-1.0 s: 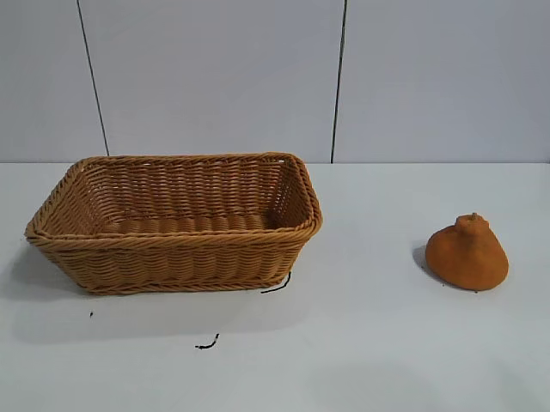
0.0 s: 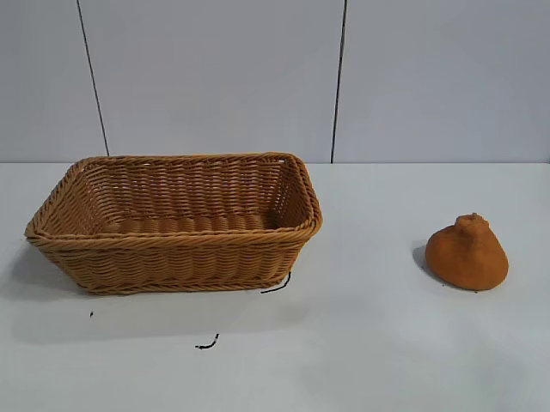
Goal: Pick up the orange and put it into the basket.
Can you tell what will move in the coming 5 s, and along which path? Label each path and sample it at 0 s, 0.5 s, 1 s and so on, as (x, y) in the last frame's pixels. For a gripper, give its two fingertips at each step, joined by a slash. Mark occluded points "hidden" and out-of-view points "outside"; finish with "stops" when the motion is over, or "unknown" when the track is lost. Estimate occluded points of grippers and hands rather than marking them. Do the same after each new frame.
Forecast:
orange with knobby top: (467, 255) (467, 255) (467, 255) (467, 254) (471, 221) (460, 101) (336, 73) (227, 162) (215, 233) (211, 227) (211, 227)
black gripper: outside outside (449, 226)/(524, 230) (448, 237)/(511, 242) (470, 213)/(494, 206) (460, 94)/(485, 80) (338, 67)/(362, 50) (227, 157)/(247, 145) (198, 193)/(246, 184) (262, 114)/(326, 107) outside

